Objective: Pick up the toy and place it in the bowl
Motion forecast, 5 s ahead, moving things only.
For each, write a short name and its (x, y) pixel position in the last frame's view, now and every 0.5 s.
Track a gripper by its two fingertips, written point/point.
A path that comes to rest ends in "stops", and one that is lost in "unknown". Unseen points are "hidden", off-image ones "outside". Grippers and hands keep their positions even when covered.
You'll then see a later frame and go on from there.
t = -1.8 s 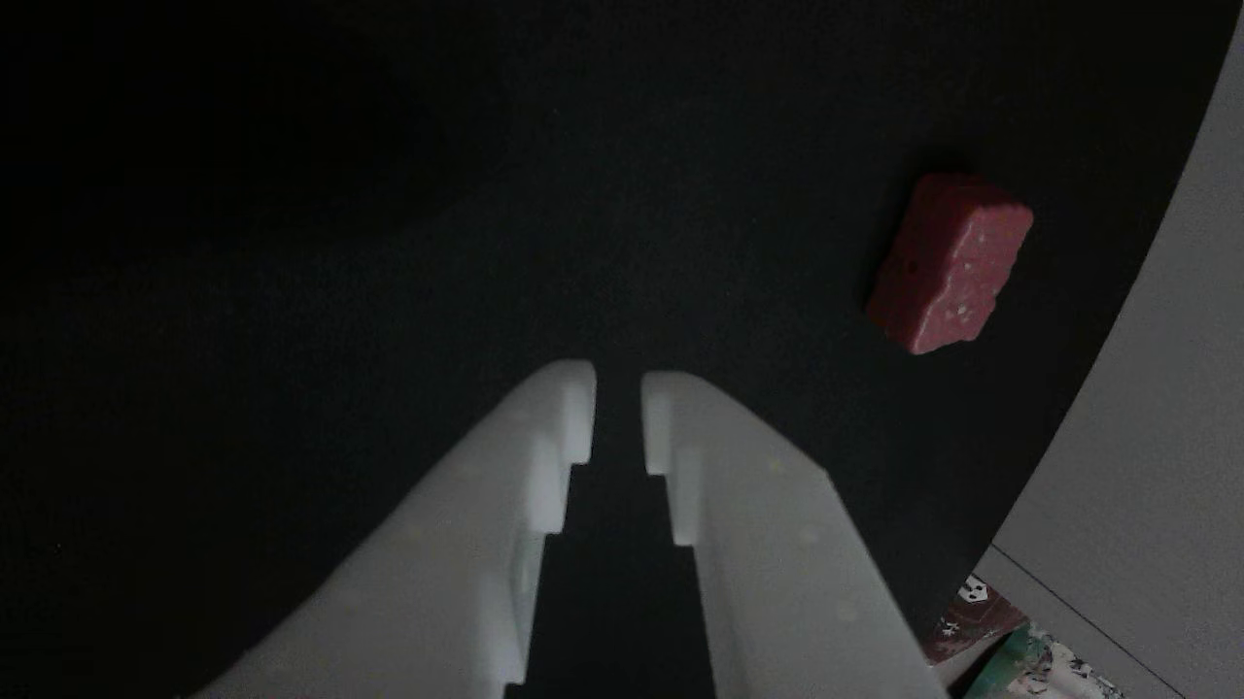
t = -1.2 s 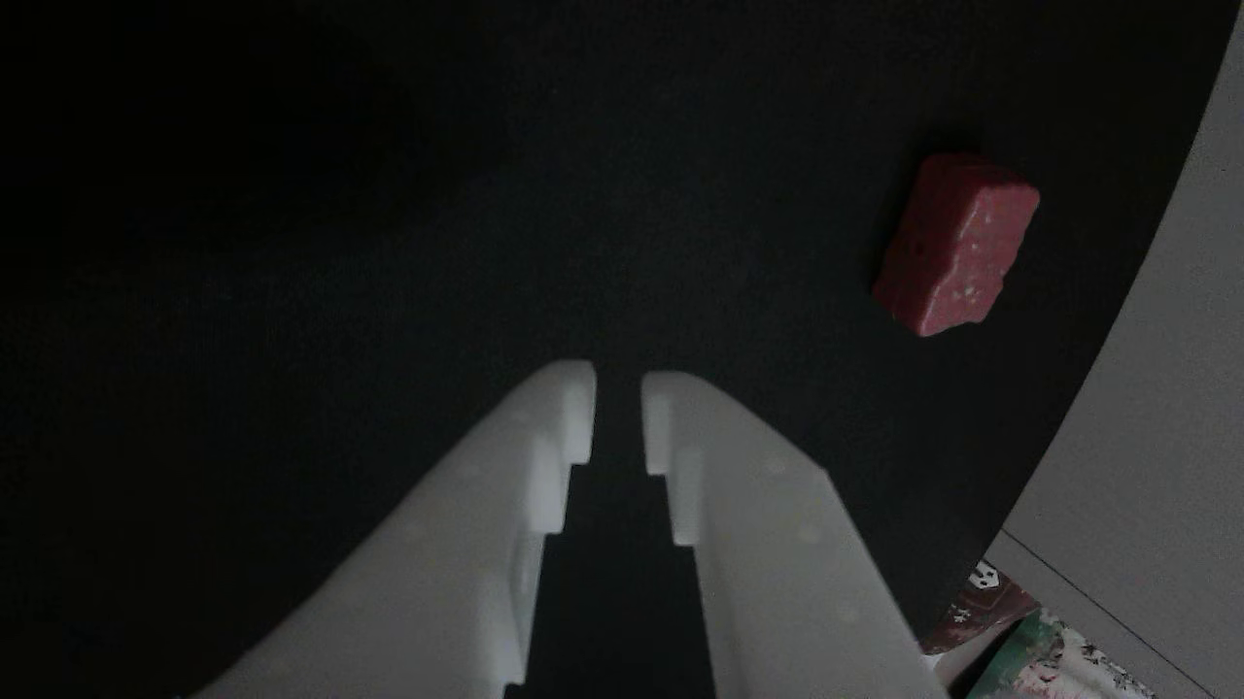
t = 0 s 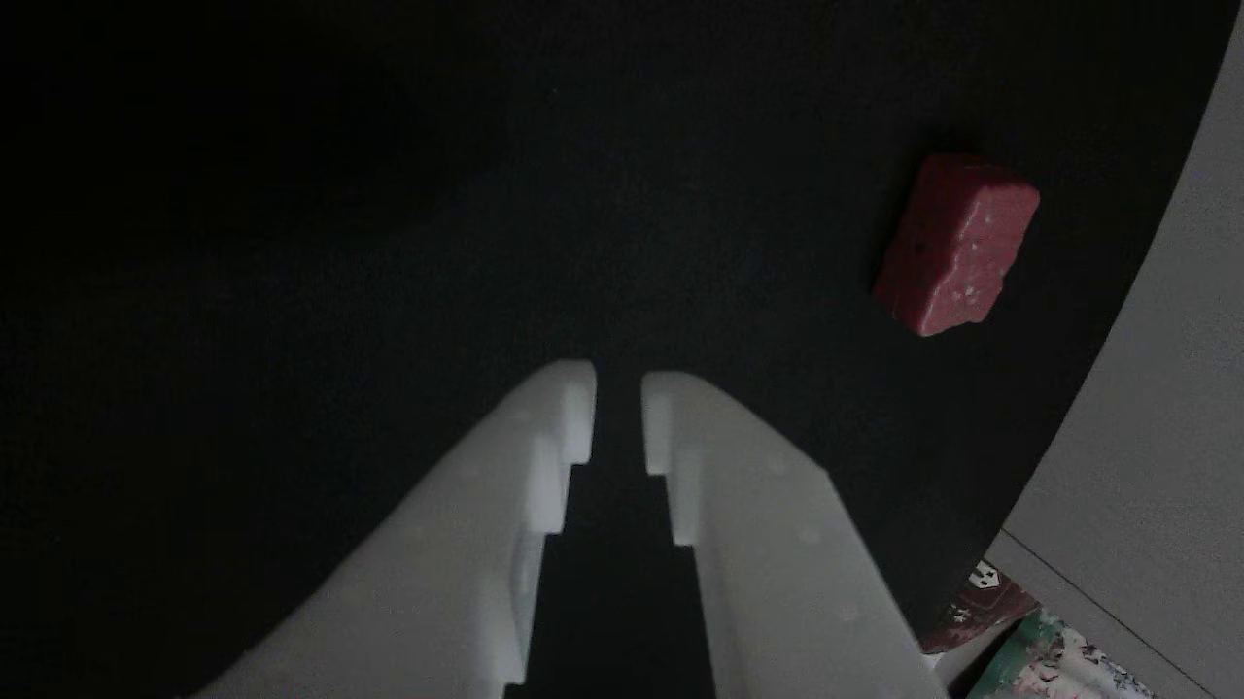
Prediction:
red toy meat cube: (956, 245) (956, 245) (941, 236) (925, 227) (830, 233) (734, 240) (681, 280) (653, 254) (646, 239) (735, 272) (774, 314)
white robot gripper: (579, 365)/(657, 377) (579, 365)/(657, 377) (579, 365)/(657, 377) (579, 365)/(657, 377) (579, 365)/(657, 377) (579, 365)/(657, 377) (579, 365)/(659, 377) (581, 365)/(659, 377) (581, 365)/(903, 386) (581, 365)/(1065, 392) (578, 364)/(1016, 387)

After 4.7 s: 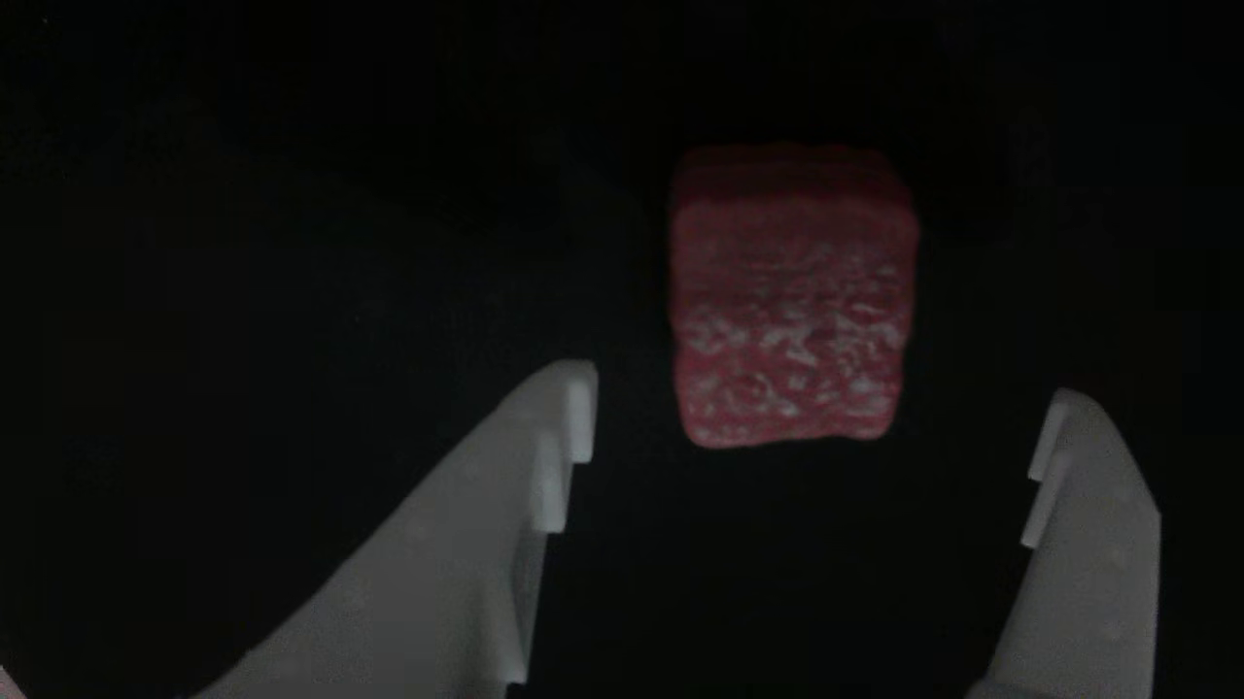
red toy meat cube: (793, 293) (761, 328) (730, 363) (717, 377) (717, 377) (717, 377) (729, 356) (774, 274) hidden hidden hidden
white robot gripper: (581, 365)/(1065, 392) (576, 363)/(983, 384) (571, 362)/(900, 376) (570, 361)/(867, 373) (570, 361)/(867, 372) (570, 361)/(867, 371) (571, 362)/(912, 377) (579, 363)/(1018, 393) (579, 365)/(657, 377) stops

